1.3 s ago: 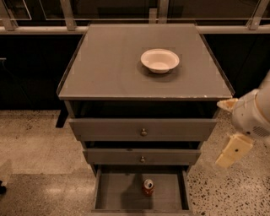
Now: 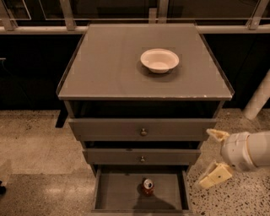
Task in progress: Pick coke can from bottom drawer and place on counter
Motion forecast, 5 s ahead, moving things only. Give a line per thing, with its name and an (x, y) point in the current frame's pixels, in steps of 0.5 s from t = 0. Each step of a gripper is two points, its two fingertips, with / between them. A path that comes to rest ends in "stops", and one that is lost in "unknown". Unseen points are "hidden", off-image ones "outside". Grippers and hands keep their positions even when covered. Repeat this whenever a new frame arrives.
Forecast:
white gripper with yellow fingers: (207, 131)/(197, 186) (194, 141)/(188, 192) (180, 151)/(180, 199) (181, 160)/(178, 207) (185, 172)/(179, 213) (188, 182)/(180, 214) (184, 182)/(176, 214) (181, 181)/(173, 214) (178, 178)/(170, 212) (176, 176)/(168, 209) (172, 173)/(164, 206)

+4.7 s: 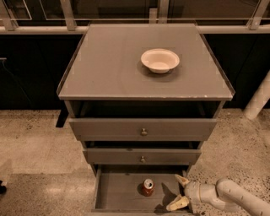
white gripper with yellow fingers: (175, 175)/(167, 208) (171, 173)/(163, 206) (167, 170)/(159, 203) (163, 169)/(155, 201) (161, 170)/(152, 202) (157, 169)/(147, 200) (153, 170)/(143, 200) (149, 171)/(140, 198) (143, 176)/(138, 193) (143, 176)/(139, 190) (147, 177)/(143, 189)

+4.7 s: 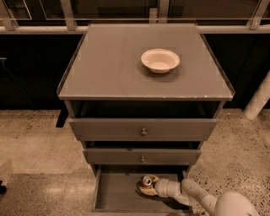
red coke can: (147, 184) (152, 185) (158, 187) (160, 188) (160, 188) (160, 188) (166, 189) (165, 186) (163, 175) (160, 158) (158, 148)
white gripper with yellow fingers: (143, 176)/(140, 189) (148, 177)/(145, 189) (154, 179)/(151, 190) (156, 179)/(153, 191) (156, 179)/(152, 192) (156, 178)/(153, 194) (159, 178)/(157, 198) (159, 174)/(156, 194) (156, 162)/(153, 184) (151, 145)/(150, 169) (148, 136)/(149, 159)

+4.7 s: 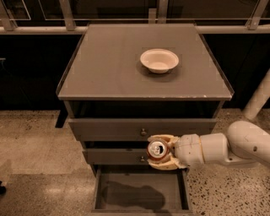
red coke can: (159, 151) (158, 146) (162, 132) (168, 113) (174, 94) (177, 87) (179, 80) (182, 75) (184, 76) (184, 77) (183, 78)
white gripper with yellow fingers: (149, 139)/(148, 162) (148, 134)/(149, 157) (151, 120)/(153, 142) (156, 102)/(160, 123) (161, 83)/(166, 103) (164, 76)/(169, 94) (168, 69)/(171, 86) (172, 65)/(175, 80) (174, 66)/(176, 80) (173, 67)/(176, 82) (175, 63)/(183, 91)

